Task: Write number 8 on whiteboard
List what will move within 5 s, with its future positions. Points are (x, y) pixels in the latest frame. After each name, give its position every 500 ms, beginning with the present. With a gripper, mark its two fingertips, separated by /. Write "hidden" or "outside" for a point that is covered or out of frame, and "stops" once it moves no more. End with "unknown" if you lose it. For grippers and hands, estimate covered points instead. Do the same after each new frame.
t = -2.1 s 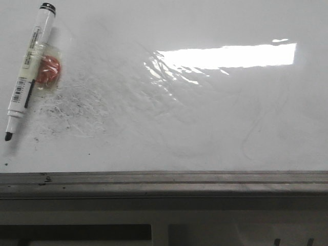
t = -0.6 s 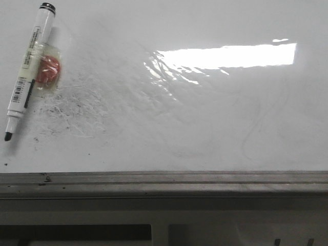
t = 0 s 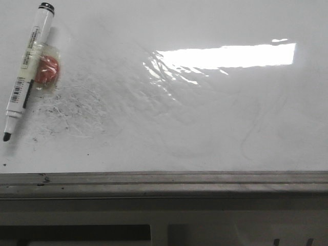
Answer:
white marker with taped red magnet: (30, 71) (30, 71) (30, 71) (30, 71) (36, 72) (68, 75) (108, 78) (111, 84) (126, 66) (162, 3) (201, 12)
left gripper: outside outside outside outside (44, 105)/(27, 96) (59, 115)/(47, 100) (87, 124)/(80, 97) (76, 113)/(66, 79) (59, 90)/(43, 46) outside outside
right gripper: outside outside outside outside outside outside (147, 80)/(173, 67) (129, 74)/(146, 73) (134, 71)/(150, 71) outside (218, 0)/(235, 5)

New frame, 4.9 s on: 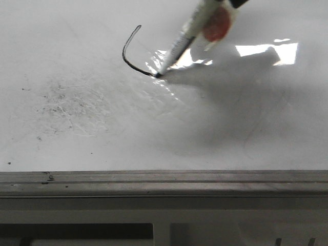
white marker with taped red magnet: (203, 14) (195, 2) (157, 12) (130, 66) (114, 83) (83, 68) (52, 65) (43, 66) stops
left gripper: outside outside outside (66, 135)/(54, 82) (117, 122)/(101, 98) (98, 90)/(80, 88) (68, 84)/(47, 89) (63, 73)/(27, 93) outside outside outside
right gripper: (218, 0)/(235, 5) outside outside (134, 45)/(161, 50) (116, 65)/(152, 70) (98, 68)/(168, 70) (106, 73)/(172, 74) (140, 70)/(181, 67) outside outside outside

